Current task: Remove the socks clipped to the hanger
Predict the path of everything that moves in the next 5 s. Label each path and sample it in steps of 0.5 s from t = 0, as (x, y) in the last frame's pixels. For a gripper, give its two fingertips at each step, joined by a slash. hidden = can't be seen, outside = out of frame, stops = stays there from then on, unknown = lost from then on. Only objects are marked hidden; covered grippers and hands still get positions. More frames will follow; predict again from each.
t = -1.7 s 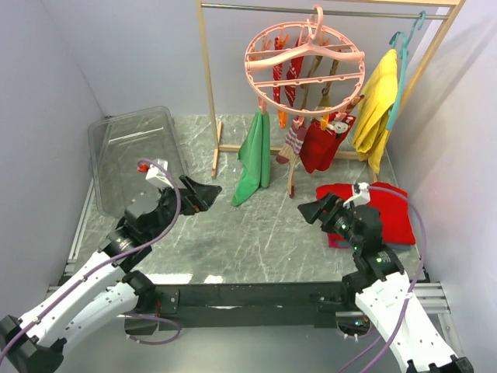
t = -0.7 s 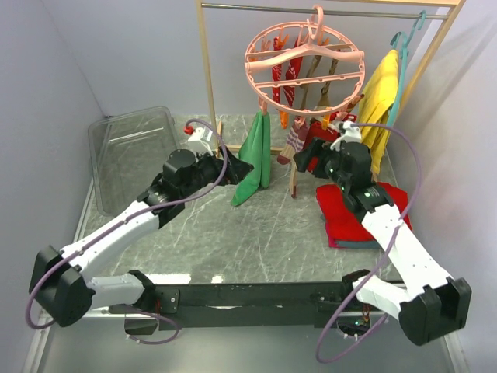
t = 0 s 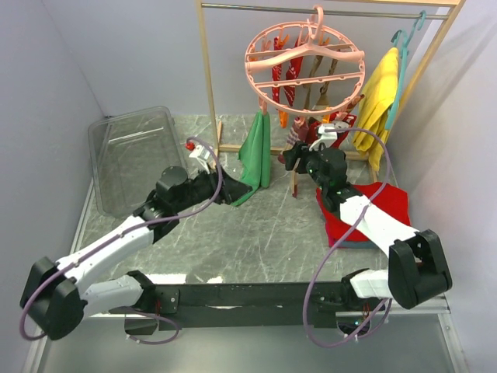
beige sock with purple stripes: (294, 150) (287, 159) (282, 165) (281, 166) (279, 168) (272, 172) (270, 174) (270, 175) (270, 176) (227, 171) (179, 164)
red sock: (316, 145) (318, 146) (318, 146) (316, 147) (314, 147) (308, 153) (306, 153) (304, 148) (302, 143) (302, 146) (302, 151)
red sock with cartoon figure: (332, 140) (334, 140) (335, 141) (335, 142) (332, 143) (324, 148) (321, 149) (319, 146) (316, 143) (316, 145) (316, 148)
robot's left gripper: (241, 185)/(251, 187) (235, 189)/(249, 193) (259, 195)/(273, 200) (273, 195)/(285, 198) (277, 200)/(277, 200) (273, 204)/(273, 204) (271, 206)/(271, 206) (271, 208)/(271, 208) (272, 210)/(272, 210) (266, 210)/(266, 210) (192, 168)/(192, 168)
robot's right gripper: (285, 152)/(301, 151) (281, 160)/(281, 160) (276, 169)/(276, 169) (276, 177)/(276, 177) (282, 175)/(295, 175) (286, 137)/(307, 136) (281, 125)/(300, 125) (274, 123)/(292, 122) (278, 118)/(287, 118) (284, 118)/(285, 118) (284, 119)/(287, 119)

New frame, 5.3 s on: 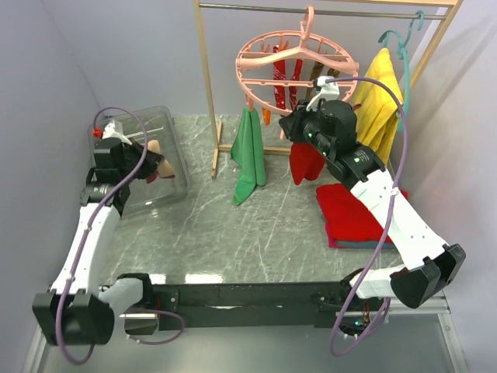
beige sock with purple stripes: (157, 163) (157, 183) stops
red sock: (301, 155) (299, 145) (297, 153) (298, 153) (299, 155) (298, 159) (296, 164) (290, 171) (287, 173) stops
red sock with cartoon figure: (315, 150) (312, 143) (314, 149) (313, 149) (314, 148) (316, 144) (317, 142) (310, 148) (307, 149) stops
beige sock with purple stripes: (341, 134) (337, 134) hidden hidden hidden hidden (328, 131) (314, 150) (313, 152) (317, 147) (318, 147)
pink round clip hanger: (297, 71) (291, 71) (289, 72) (287, 74) (287, 74) (288, 71) stops
robot's left gripper: (162, 157)/(162, 157) (158, 177)/(175, 162) (225, 183)/(239, 181) (283, 178)/(306, 185) (292, 161)/(302, 163) (297, 175)/(297, 175) (298, 195)/(299, 195) (292, 203)/(293, 203) (293, 204)/(293, 204) (290, 203)/(291, 203) (288, 205)/(288, 205)
robot's right gripper: (282, 121)/(285, 121) (279, 122)/(282, 122) (276, 123)/(279, 123) (274, 122)/(277, 122) (276, 122)/(279, 122) (275, 134)/(287, 134) (290, 149)/(309, 148) (286, 142)/(307, 141) (282, 136)/(303, 136) (288, 131)/(312, 131) (281, 119)/(302, 120)

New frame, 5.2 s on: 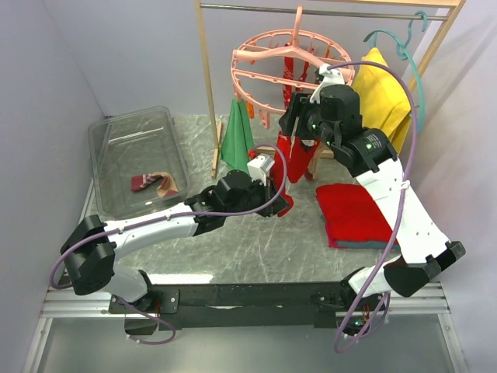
red sock: (283, 173) (282, 173) (280, 174) (265, 187) (212, 196) (156, 182) (150, 189) stops
beige sock with purple stripes: (317, 148) (312, 151) (312, 149) (311, 149) (311, 147) (310, 151) stops
pink round clip hanger: (293, 71) (295, 71) (290, 70) (287, 69) (287, 69) (285, 69) (284, 69) (284, 70) (283, 71) stops
robot's left gripper: (288, 204)/(288, 204) (288, 204)/(289, 204) (288, 205)/(289, 205) (282, 207)/(283, 208) (229, 190)/(229, 189) (163, 172)/(163, 171) (151, 180)/(167, 162) (205, 178)/(220, 174) (260, 193)/(279, 200) (280, 176)/(301, 185) (294, 173)/(294, 173)
robot's right gripper: (281, 121)/(301, 121) (274, 123)/(294, 123) (275, 120)/(288, 120) (280, 119)/(285, 119) (280, 120)/(285, 120) (279, 120)/(284, 120) (278, 121)/(283, 121) (277, 121)/(282, 121) stops

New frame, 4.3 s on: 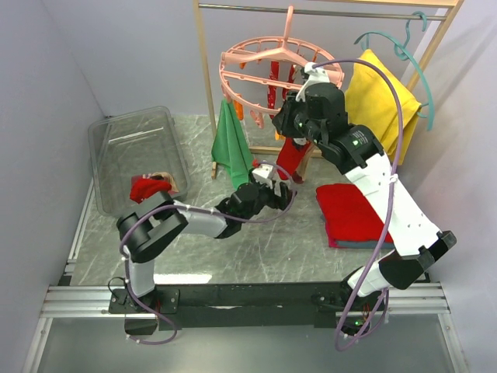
red sock with cartoon figure: (293, 153) (294, 156) (295, 158) (298, 163) (295, 165) (293, 166) (291, 166) (287, 166) (283, 168) (252, 228) (186, 173)
robot's left gripper: (276, 182)/(296, 192) (294, 172)/(296, 173) (293, 180)/(293, 180) (292, 199)/(292, 199) (291, 199)/(291, 199) (288, 202)/(288, 202) (284, 201)/(284, 201) (279, 204)/(279, 204) (275, 203)/(275, 203) (259, 215)/(259, 215) (187, 167)/(187, 167)
robot's right gripper: (274, 120)/(279, 120) (273, 121)/(278, 121) (274, 123)/(283, 123) (280, 138)/(300, 137) (301, 127)/(322, 127) (297, 128)/(317, 127) (296, 123)/(314, 121) (290, 118)/(304, 115) (285, 119)/(298, 117) (291, 118)/(291, 118) (293, 119)/(294, 119)

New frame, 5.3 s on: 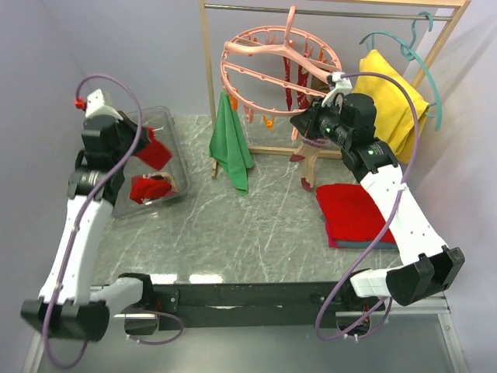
red sock with cartoon figure: (151, 151) (147, 170) (145, 179) stops
beige sock with purple stripes: (309, 156) (303, 154) (305, 154) (305, 154) (306, 154) (306, 155) (306, 157) (304, 162) (298, 169) (280, 170) (265, 168)
pink round clip hanger: (281, 69) (280, 71) (279, 72) (279, 74) (280, 75) (282, 76) stops
robot's left gripper: (147, 130)/(147, 130) (137, 165)/(154, 150) (235, 169)/(245, 173) (275, 182)/(297, 190) (289, 171)/(311, 177) (306, 172)/(307, 172) (315, 179)/(315, 179) (309, 205)/(309, 205) (296, 224)/(296, 224) (275, 212)/(276, 213) (264, 208)/(265, 209)
robot's right gripper: (293, 119)/(294, 119) (293, 119)/(294, 119) (291, 120)/(293, 120) (291, 119)/(293, 119) (292, 119)/(293, 119) (294, 119)/(296, 119) (295, 120)/(305, 121) (296, 150)/(321, 152) (306, 179)/(329, 184) (299, 190)/(317, 190) (305, 178)/(318, 177)

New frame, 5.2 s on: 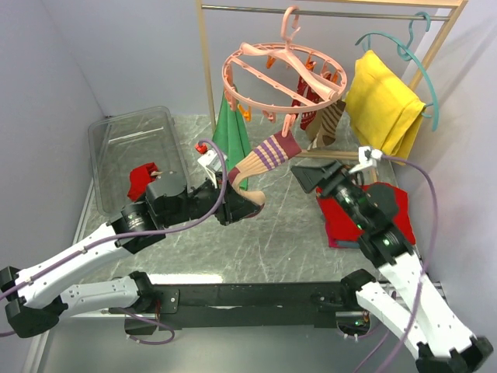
beige sock with purple stripes: (260, 168) (260, 170) (262, 170) (262, 174) (240, 221) (208, 185) (162, 136) (119, 148) (132, 171) stops
robot's left gripper: (259, 206)/(260, 206) (259, 208)/(260, 209) (259, 212)/(260, 213) (259, 215)/(260, 215) (252, 234)/(253, 234) (227, 217)/(227, 217) (166, 122)/(166, 122) (129, 127)/(129, 127) (144, 166)/(148, 160) (131, 127)/(148, 111) (197, 114)/(213, 117)
robot's right gripper: (294, 166)/(308, 169) (280, 128)/(299, 124) (272, 123)/(292, 119) (277, 119)/(284, 118) (279, 118)/(280, 118) (280, 121)/(283, 121) (281, 122)/(284, 121) (281, 122)/(284, 122) stops

